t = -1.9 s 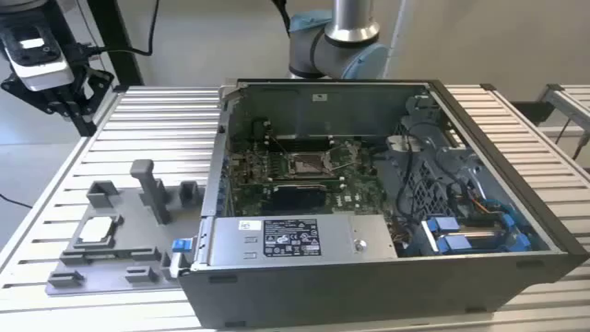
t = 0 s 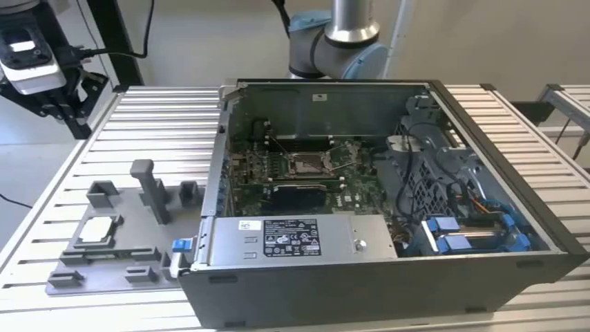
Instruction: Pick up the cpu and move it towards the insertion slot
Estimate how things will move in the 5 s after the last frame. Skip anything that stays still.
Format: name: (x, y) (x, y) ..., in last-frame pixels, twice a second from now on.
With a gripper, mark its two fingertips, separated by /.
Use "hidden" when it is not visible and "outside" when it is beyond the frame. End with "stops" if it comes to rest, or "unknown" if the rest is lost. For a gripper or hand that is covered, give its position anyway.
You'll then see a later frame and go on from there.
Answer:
black two-finger gripper: (80, 138)/(85, 137) (73, 146)/(78, 145) (66, 152)/(72, 151) (62, 154)/(67, 153) (57, 155)/(67, 154) (53, 154)/(70, 154) (46, 154)/(76, 153) (39, 152)/(81, 151) (39, 152)/(81, 151) (40, 155)/(82, 154) (43, 159)/(84, 158)

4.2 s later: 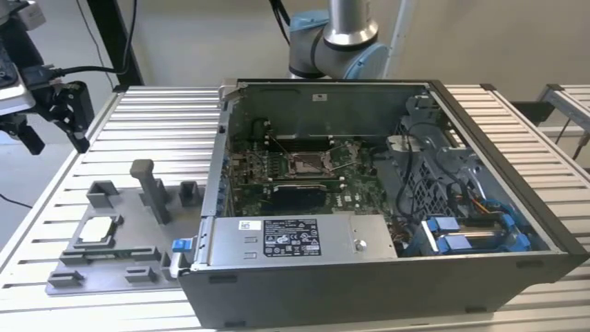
black two-finger gripper: (39, 152)/(81, 151) (42, 157)/(83, 156) (44, 161)/(85, 160) (47, 165)/(87, 164) (50, 169)/(89, 169) (52, 173)/(91, 172) (54, 177)/(94, 176) (57, 182)/(96, 180) (59, 187)/(98, 185) (60, 193)/(99, 191) (61, 197)/(99, 196)

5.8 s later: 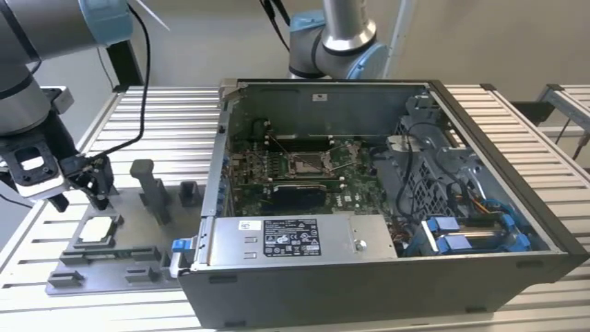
black two-finger gripper: (64, 210)/(101, 208) (66, 214)/(104, 212) (68, 217)/(105, 215) (69, 220)/(107, 218) (71, 223)/(108, 221) (72, 225)/(109, 224) (74, 227)/(110, 225) (75, 229)/(111, 227) stops

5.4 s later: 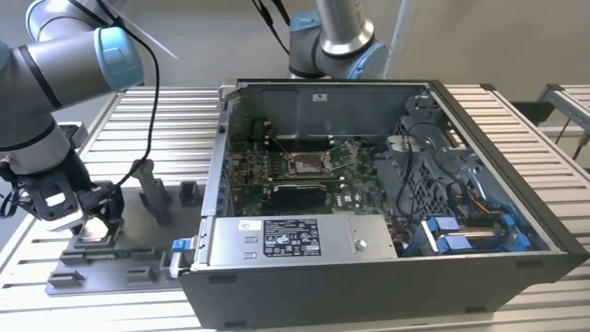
silver square CPU: (96, 229) (95, 229) (93, 226) (88, 220) (83, 213) (77, 206) (72, 198) (66, 191) (59, 180) (51, 170) (43, 160)
black two-finger gripper: (78, 232)/(113, 231) (80, 232)/(112, 231) (78, 229)/(109, 228) (74, 224)/(105, 223) (68, 217)/(100, 216) (63, 210)/(95, 208) (57, 203)/(91, 201) (52, 196)/(86, 194) (43, 185)/(78, 183) (34, 174)/(71, 172) (26, 163)/(64, 161)

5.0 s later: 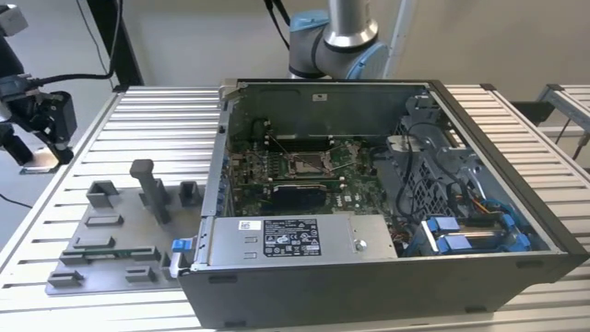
silver square CPU: (43, 160) (38, 152) (32, 144) (27, 136) (21, 128) (34, 126) (52, 126) (67, 126) (81, 125) (96, 125) (111, 125)
black two-finger gripper: (26, 163)/(64, 161) (20, 155)/(59, 153) (14, 146)/(54, 146) (8, 138)/(50, 138) (2, 129)/(45, 130) (15, 128)/(58, 128) (33, 128)/(76, 128) (49, 128)/(91, 128) (64, 127)/(105, 127) (78, 127)/(119, 127) (93, 127)/(133, 127)

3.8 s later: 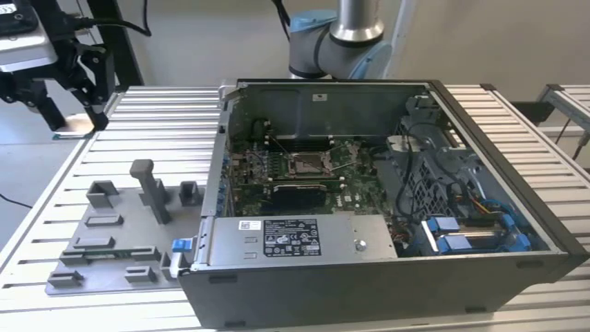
silver square CPU: (76, 125) (90, 125) (105, 125) (120, 125) (134, 125) (150, 124) (166, 123) (183, 123) (199, 122) (216, 122) (231, 121)
black two-finger gripper: (58, 127)/(100, 127) (73, 127)/(114, 127) (87, 127)/(128, 127) (101, 127)/(142, 127) (116, 126)/(156, 126) (131, 126)/(171, 126) (148, 126)/(187, 126) (164, 126)/(203, 125) (180, 126)/(219, 125) (196, 125)/(235, 124) (212, 125)/(251, 124)

